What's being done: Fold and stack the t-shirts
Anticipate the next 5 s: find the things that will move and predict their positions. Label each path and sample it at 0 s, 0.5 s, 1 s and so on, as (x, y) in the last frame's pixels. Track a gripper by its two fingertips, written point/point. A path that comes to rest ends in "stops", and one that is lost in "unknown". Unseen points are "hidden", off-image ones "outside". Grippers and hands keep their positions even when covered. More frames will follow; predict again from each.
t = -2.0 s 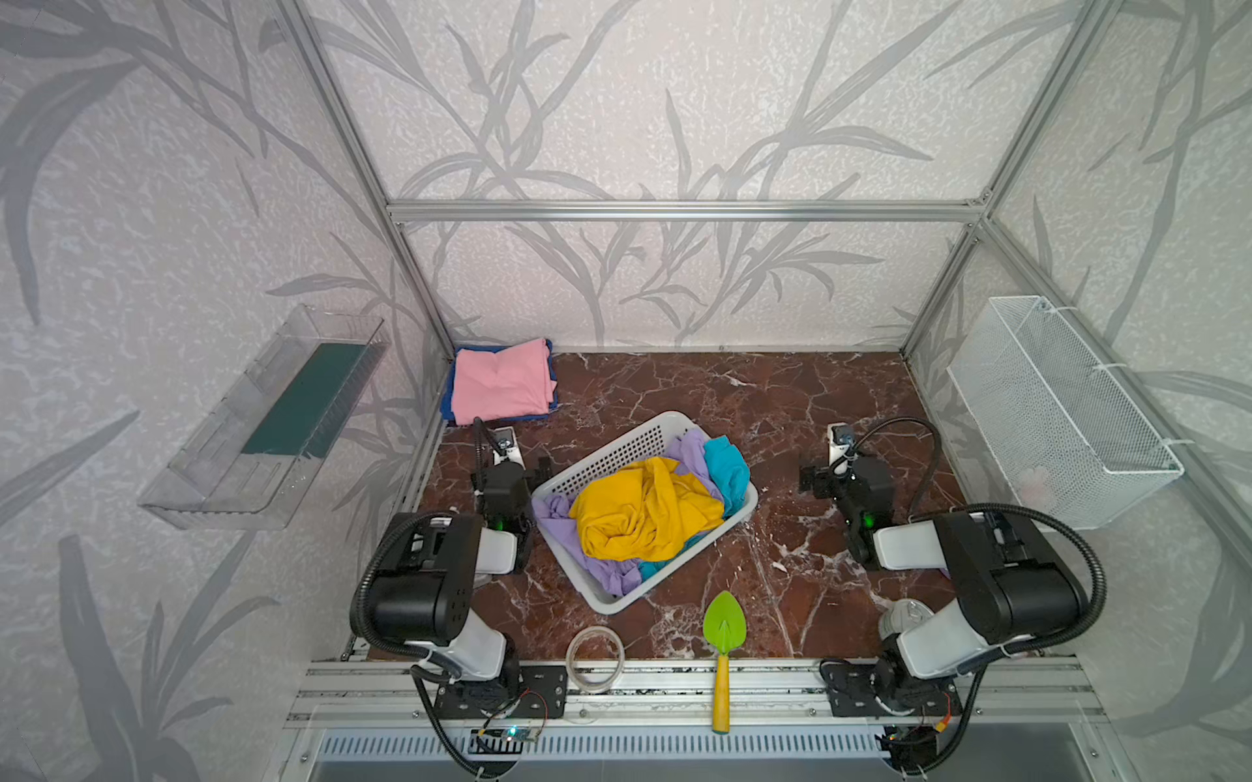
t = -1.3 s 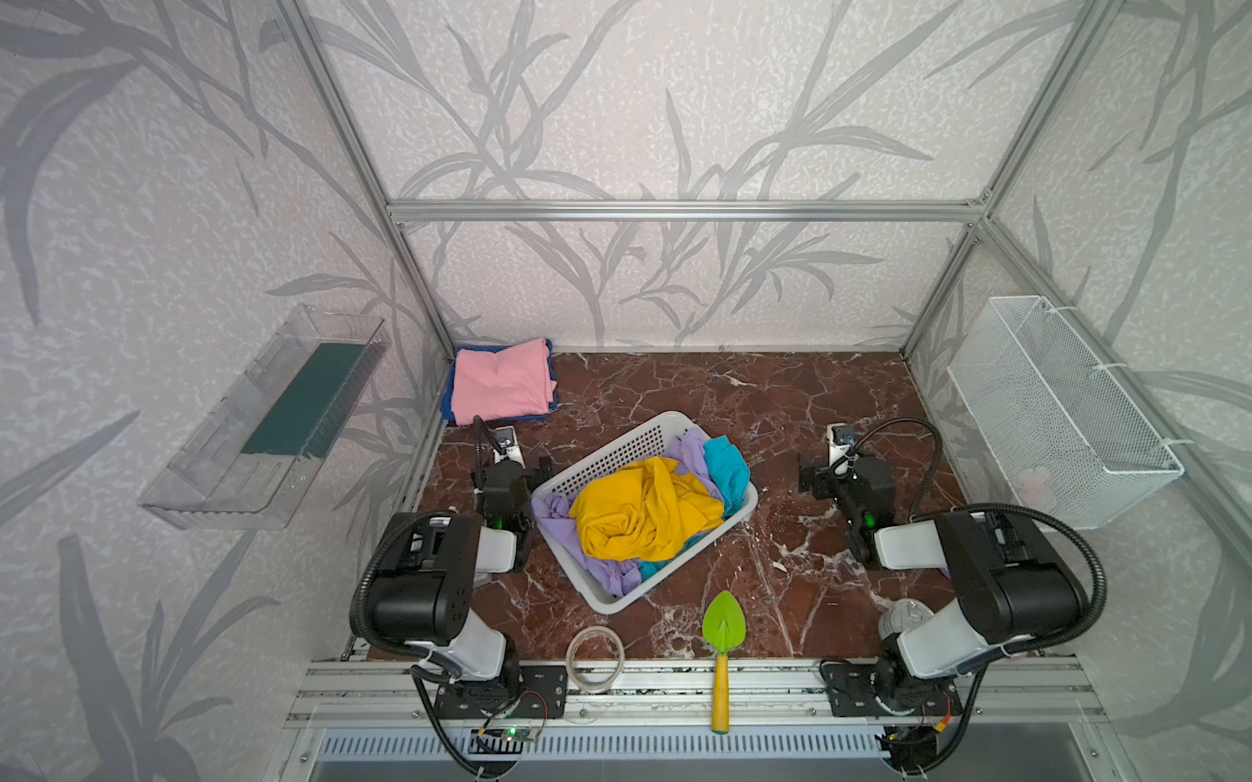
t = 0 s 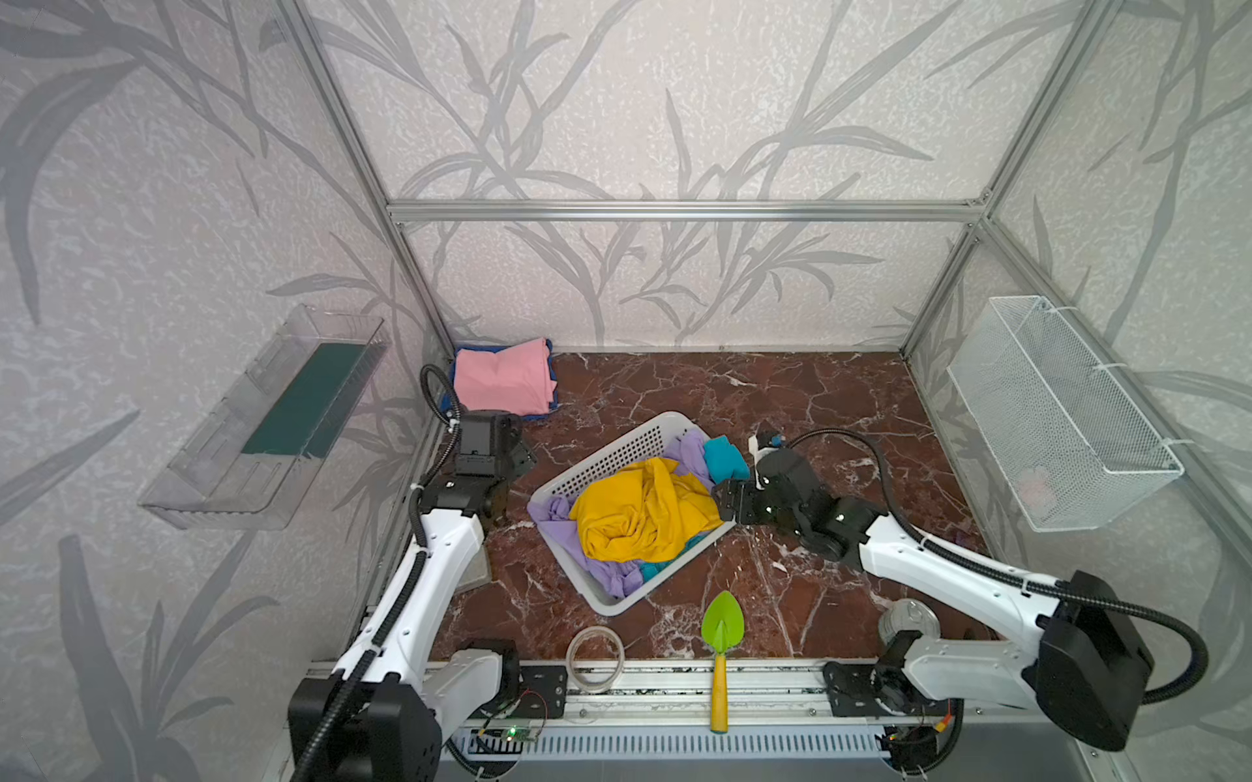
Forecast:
white laundry basket: (644, 510) (648, 508) (700, 483) (753, 457) (755, 456) (785, 448) (789, 448) (789, 446) (790, 446) (810, 446) (865, 416)
yellow printed t-shirt: (642, 510) (648, 508) (701, 486) (755, 463) (745, 463) (773, 414) (693, 428) (625, 477) (610, 499) stops
purple t-shirt: (620, 522) (626, 520) (687, 500) (747, 481) (749, 479) (777, 477) (781, 470) (782, 467) (785, 465) (806, 461) (857, 430)
teal t-shirt: (712, 489) (714, 485) (748, 450) (782, 414) (785, 409) (814, 420) (805, 411) (801, 400) (800, 397) (812, 391) (849, 364)
left gripper: (516, 456)/(530, 461) (560, 493)/(569, 489) (622, 478)/(631, 473) (685, 463)/(692, 457) (685, 479)/(692, 473) (726, 479)/(736, 473) (636, 444)/(646, 462) (595, 452)/(606, 472) (614, 473)/(624, 487) stops
right gripper: (720, 489)/(722, 514) (712, 469)/(718, 487) (724, 439)/(729, 457) (736, 409)/(739, 428) (745, 469)/(751, 483) (759, 383)/(761, 393) (663, 352)/(666, 362) (616, 385)/(625, 403) (704, 430)/(714, 450) (736, 457)/(747, 461) (792, 430)/(804, 434)

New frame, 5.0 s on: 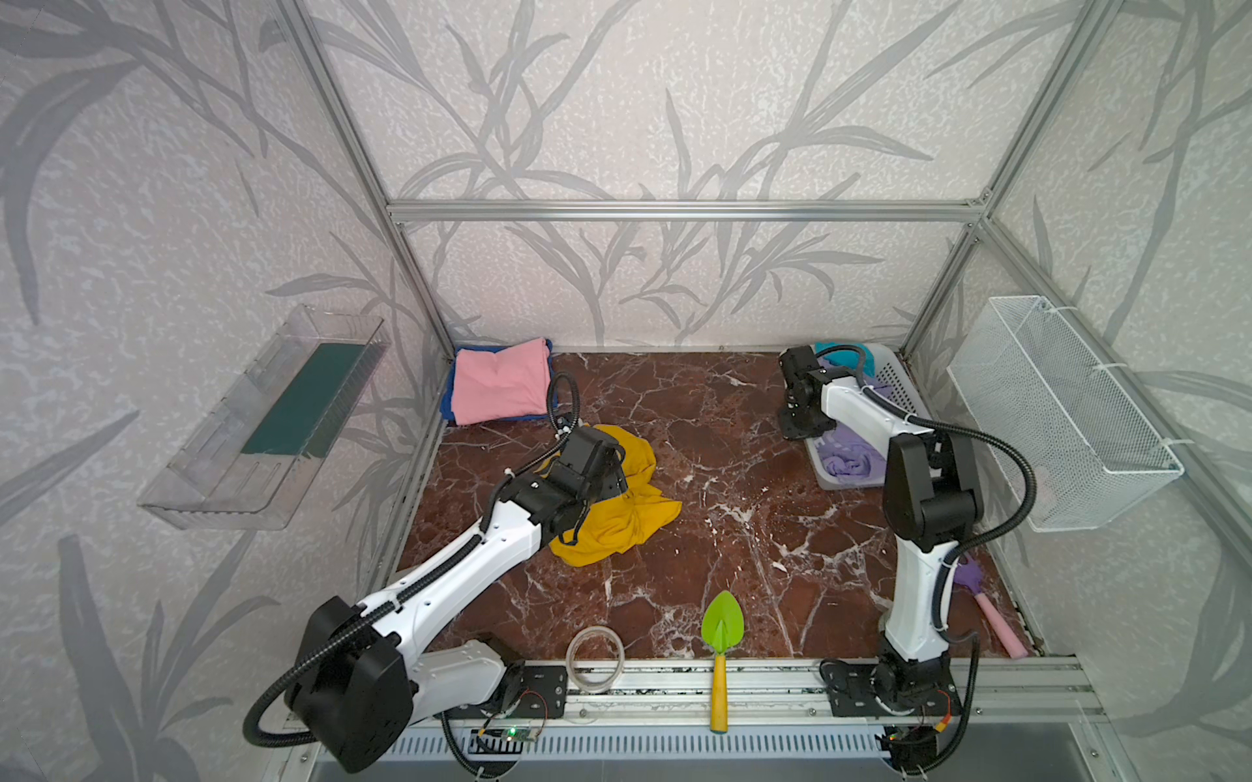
white laundry basket: (865, 416) (879, 395) (890, 380) stops
yellow printed t-shirt: (610, 499) (610, 499) (610, 499) (612, 502) (614, 507) (647, 487) (669, 473) (653, 502) stops
purple t-shirt: (857, 430) (869, 403) (880, 385) stops
teal t-shirt: (849, 364) (861, 345) (872, 331) stops
left gripper: (614, 473)/(624, 487) (614, 468)/(624, 482) (614, 464)/(624, 479) (619, 471)/(628, 480) (624, 481)/(634, 482) (631, 448)/(637, 449) (618, 451)/(621, 463) (657, 466)/(659, 484) (705, 491)/(719, 499) (731, 510)/(751, 509) (681, 453)/(694, 451)
right gripper: (792, 430)/(804, 434) (807, 408)/(819, 412) (819, 391)/(831, 394) (791, 422)/(801, 433) (753, 465)/(760, 485) (735, 474)/(741, 493) (736, 458)/(740, 470) (724, 484)/(731, 504) (769, 492)/(774, 513) (798, 495)/(802, 514) (778, 480)/(784, 499)

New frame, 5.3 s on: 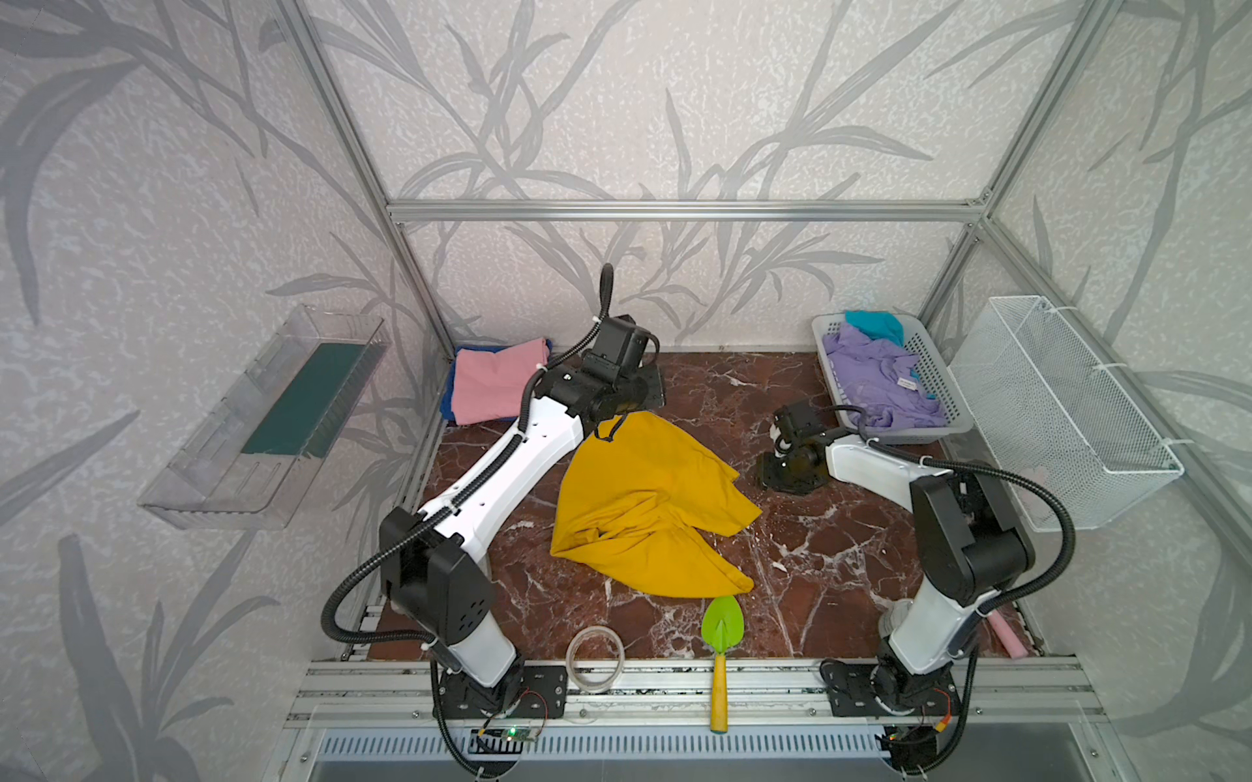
yellow printed t-shirt: (650, 506) (650, 506) (646, 504) (632, 499) (619, 503) (614, 504) (614, 504) (614, 504) (611, 494) (601, 454) (602, 417)
left gripper: (644, 409)/(651, 407) (620, 450)/(638, 444) (606, 475)/(622, 467) (575, 461)/(581, 473) (556, 475)/(563, 486) (599, 454)/(613, 457) (665, 432)/(686, 428) (695, 448)/(714, 446) (671, 421)/(682, 419) (597, 334)/(606, 332) (584, 320)/(594, 318)
right gripper: (763, 469)/(771, 487) (739, 485)/(747, 502) (722, 487)/(726, 499) (587, 383)/(591, 393) (574, 427)/(583, 444) (663, 471)/(672, 491) (768, 506)/(774, 528) (771, 515)/(779, 539) (755, 517)/(763, 538) (691, 512)/(696, 524) (721, 454)/(725, 464)

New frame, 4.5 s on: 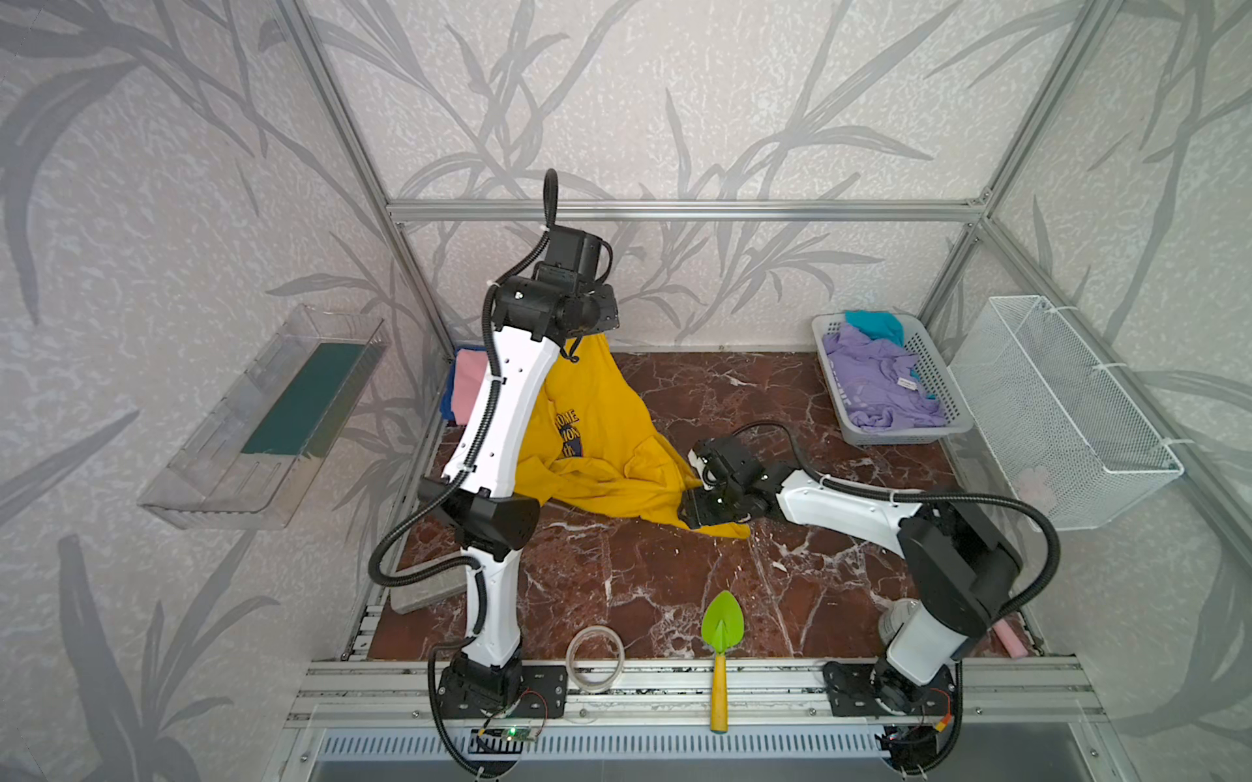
yellow printed t-shirt: (599, 448) (602, 415) (596, 418) (618, 415) (666, 367) (680, 399) (672, 478) (677, 484) (684, 479) stops
left gripper: (595, 332)/(604, 330) (584, 320)/(593, 318) (537, 297)/(543, 307) (527, 302)/(531, 312) (499, 300)/(504, 311) (523, 309)/(531, 317) (578, 324)/(587, 325) (586, 361)/(599, 359) (588, 401)/(603, 397) (585, 442)/(601, 437) (568, 489)/(582, 484)
right gripper: (685, 510)/(691, 522) (723, 450)/(727, 460) (668, 425)/(674, 435) (715, 384)/(720, 394) (836, 332)/(837, 344) (847, 337)/(848, 350) (792, 373)/(794, 384) (769, 405)/(773, 419) (752, 436)/(757, 454) (742, 465)/(748, 485) (751, 485)/(757, 504)

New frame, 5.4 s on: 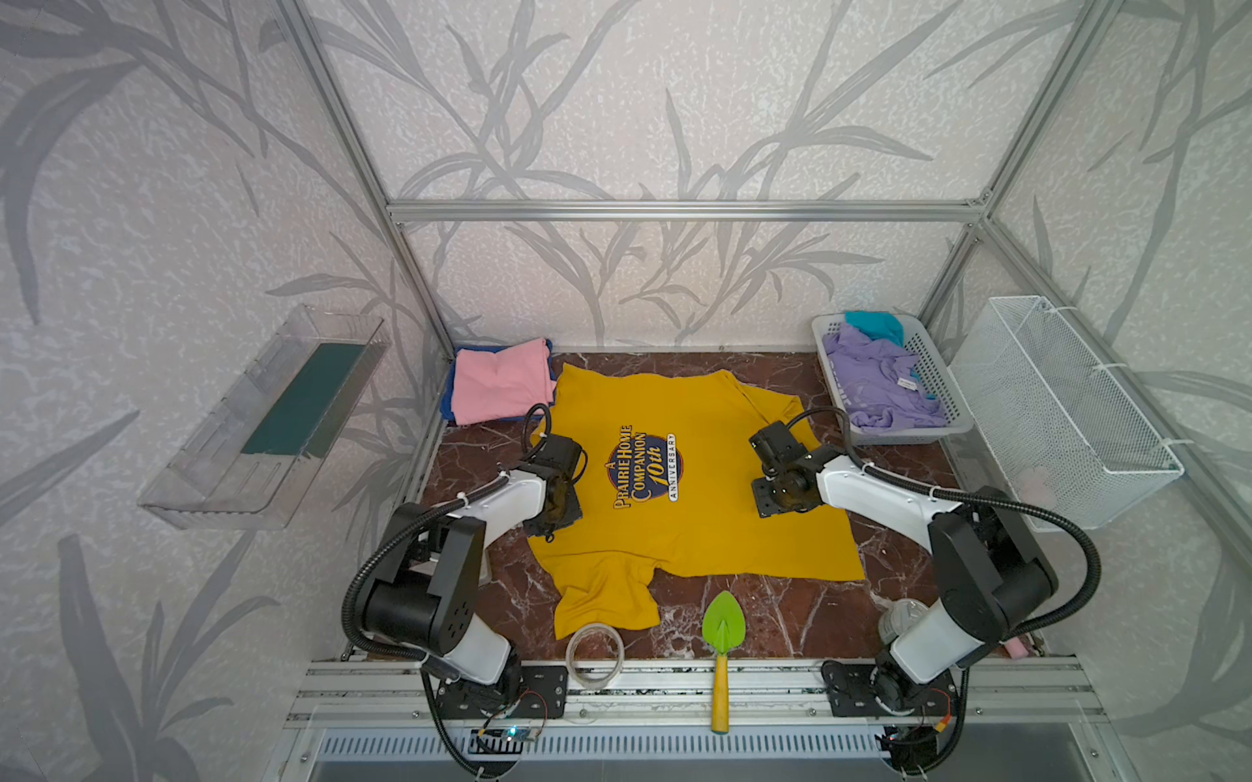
left gripper: (554, 526)/(567, 520) (575, 463)/(591, 458) (601, 389)/(618, 383) (597, 393)/(612, 388) (593, 398)/(606, 392) (632, 430)/(642, 426) (644, 447)/(657, 443) (634, 439)/(651, 436) (613, 413)/(629, 410) (585, 377)/(595, 375) (579, 377)/(589, 375)
right gripper: (755, 495)/(763, 514) (741, 465)/(748, 484) (724, 430)/(730, 450) (724, 435)/(730, 454) (724, 441)/(730, 459) (724, 442)/(730, 459) (730, 444)/(736, 462) (734, 447)/(739, 465) (731, 432)/(737, 448) (728, 407)/(734, 420) (734, 395)/(741, 407)

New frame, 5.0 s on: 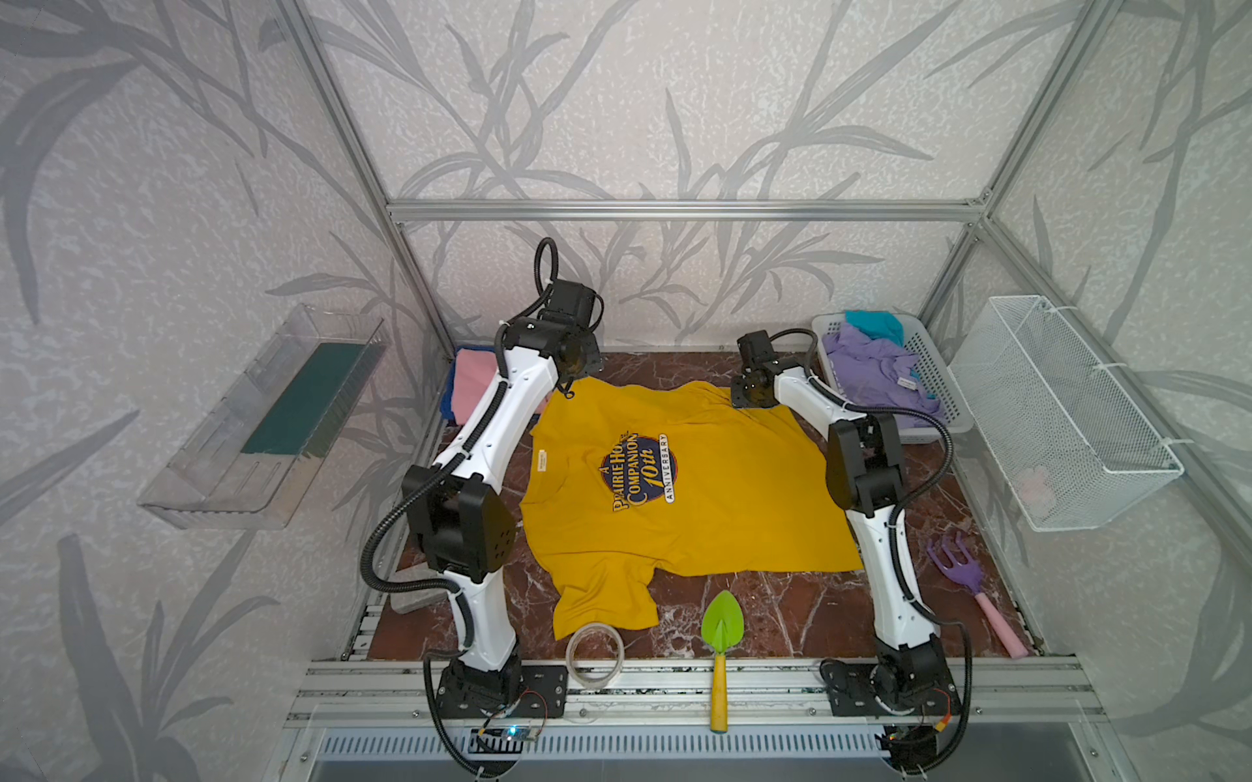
yellow printed t-shirt: (681, 491) (681, 491) (682, 493) (685, 499) (689, 502) (689, 502) (689, 502) (686, 499) (683, 492) (686, 480) (694, 461)
left gripper: (579, 377)/(589, 375) (575, 381)/(585, 379) (577, 394)/(587, 392) (582, 440)/(593, 437) (594, 486)/(609, 481) (603, 474)/(623, 469) (596, 470)/(611, 465) (592, 432)/(604, 429) (597, 367)/(606, 365) (599, 349)/(609, 347) (591, 350)/(601, 348)
right gripper: (734, 395)/(741, 407) (741, 389)/(749, 401) (739, 393)/(747, 405) (742, 400)/(749, 411) (758, 401)/(764, 413) (759, 401)/(765, 413) (756, 402)/(762, 414) (744, 403)/(751, 414) (727, 403)/(735, 414) (739, 386)/(746, 397) (773, 342)/(779, 352)

